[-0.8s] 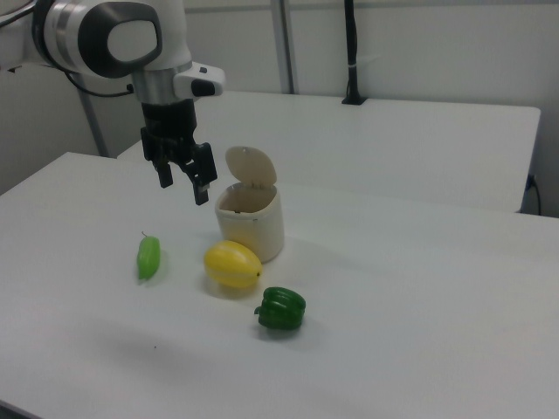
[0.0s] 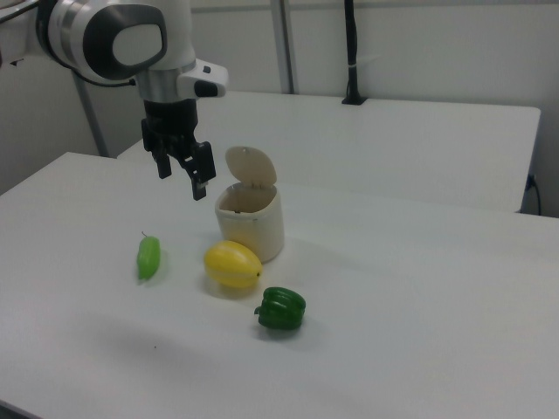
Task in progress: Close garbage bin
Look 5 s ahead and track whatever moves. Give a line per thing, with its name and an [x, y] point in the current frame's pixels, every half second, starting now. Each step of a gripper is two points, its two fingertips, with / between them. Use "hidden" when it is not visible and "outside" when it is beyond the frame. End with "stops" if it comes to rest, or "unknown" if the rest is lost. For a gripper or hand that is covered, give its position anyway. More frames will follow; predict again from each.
cream garbage bin lid: [251, 167] [251, 167] [251, 167] [251, 167] [251, 167] [251, 167] [250, 167] [250, 168] [248, 182] [248, 190] [247, 196]
gripper: [199, 196]/[168, 177] [196, 192]/[174, 178] [197, 182]/[196, 182] [219, 142]/[218, 141] [247, 129]/[247, 128] [258, 116]/[258, 116] [268, 125]/[267, 125] [254, 151]/[254, 151] [241, 175]/[241, 175] [237, 191]/[237, 191] [241, 201]/[241, 200]

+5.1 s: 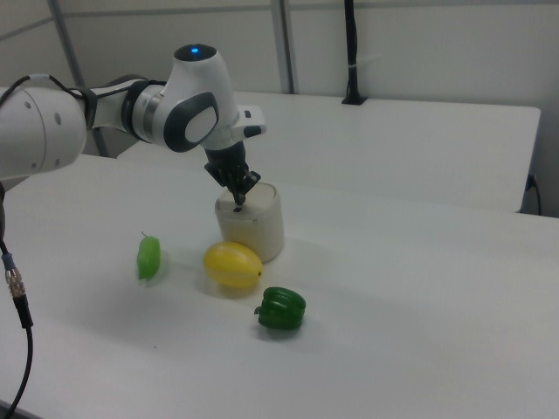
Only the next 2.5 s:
gripper: [241, 201]/[241, 201] [242, 200]/[241, 200] [229, 190]/[228, 190] [196, 186]/[196, 186] [187, 194]/[164, 182] [200, 192]/[164, 177]

